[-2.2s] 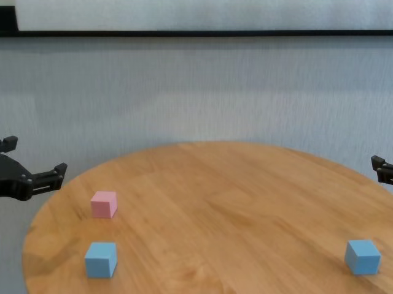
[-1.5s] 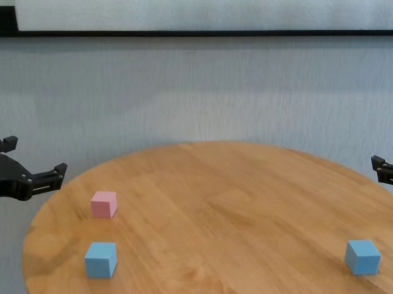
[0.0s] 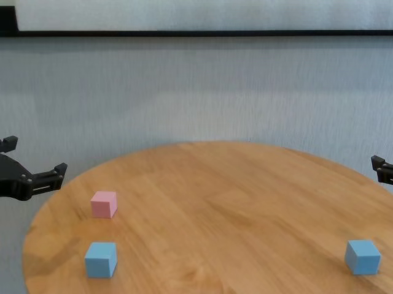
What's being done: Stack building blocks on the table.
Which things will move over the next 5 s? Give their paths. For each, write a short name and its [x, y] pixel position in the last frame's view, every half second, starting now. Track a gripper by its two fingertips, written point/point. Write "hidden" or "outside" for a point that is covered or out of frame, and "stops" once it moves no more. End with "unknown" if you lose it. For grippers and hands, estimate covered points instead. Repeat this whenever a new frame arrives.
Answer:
robot's left gripper: [16, 138]/[62, 162] [18, 139]/[64, 163] [23, 154]/[67, 179] [31, 188]/[73, 212] [40, 215]/[82, 235] [42, 220]/[89, 235] [47, 220]/[97, 230] [57, 226]/[110, 235] [64, 237]/[117, 246] [66, 241]/[118, 250] [68, 241]/[120, 249]

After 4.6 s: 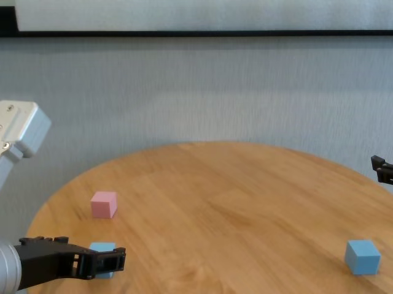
robot's left gripper: [66, 241]/[119, 250] [68, 241]/[120, 249] [69, 244]/[120, 252] [71, 245]/[122, 253] [70, 245]/[121, 253] [72, 244]/[122, 252] [73, 242]/[123, 251] [74, 242]/[123, 251] [78, 242]/[118, 250] [85, 244]/[111, 248] [90, 240]/[110, 244]

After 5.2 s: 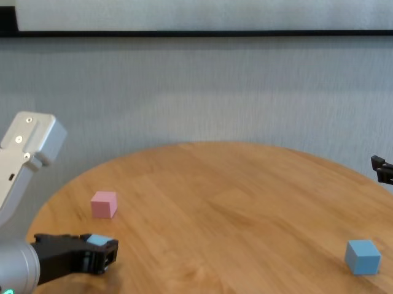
light blue cube: [99, 252] [123, 221] [169, 212] [200, 208] [217, 221] [230, 233] [229, 237] [228, 239] stops
robot's left gripper: [94, 233]/[114, 237] [123, 207]/[141, 213] [165, 195]/[183, 203] [199, 193]/[216, 203] [221, 205]/[237, 215] [230, 216]/[246, 226] [229, 221]/[245, 231] [226, 223]/[243, 234] [225, 219]/[250, 235] [221, 196]/[259, 214] [194, 145]/[239, 155]

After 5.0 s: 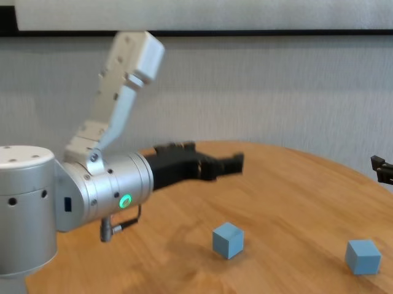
robot's left gripper: [194, 145]/[239, 155] [154, 113]/[203, 119] [131, 114]/[181, 120] [125, 116]/[175, 121] stops
robot's right gripper: [369, 164]/outside [369, 164]/outside [369, 164]/outside [369, 164]/outside [369, 164]/outside [368, 166]/outside [370, 180]/outside [386, 203]/outside [385, 225]/outside [369, 243]/outside [361, 258]/outside

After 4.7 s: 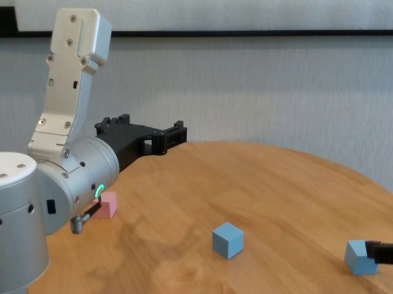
robot's right gripper: [365, 251]/outside [358, 259]/outside [350, 255]/outside [344, 255]/[392, 250] [340, 257]/[389, 252] [338, 257]/[387, 252] [336, 256]/[385, 251] [335, 255]/[384, 251] [340, 255]/[379, 251] [348, 254]/[372, 252] [351, 254]/[369, 252]

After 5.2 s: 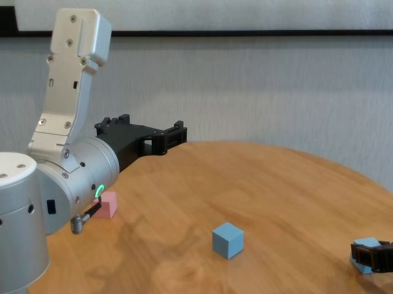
light blue cube: [368, 255] [367, 254] [346, 231] [307, 214] [288, 199] [268, 190] [247, 183] [235, 195] [233, 206] [233, 215] [232, 224]
robot's right gripper: [351, 254]/[369, 252] [349, 251]/[366, 248] [327, 232]/[344, 228] [291, 214]/[305, 209] [270, 202]/[284, 198] [253, 201]/[266, 196] [233, 192]/[245, 187] [220, 198]/[232, 192] [218, 209]/[230, 203] [218, 220]/[230, 213] [217, 227]/[229, 220]

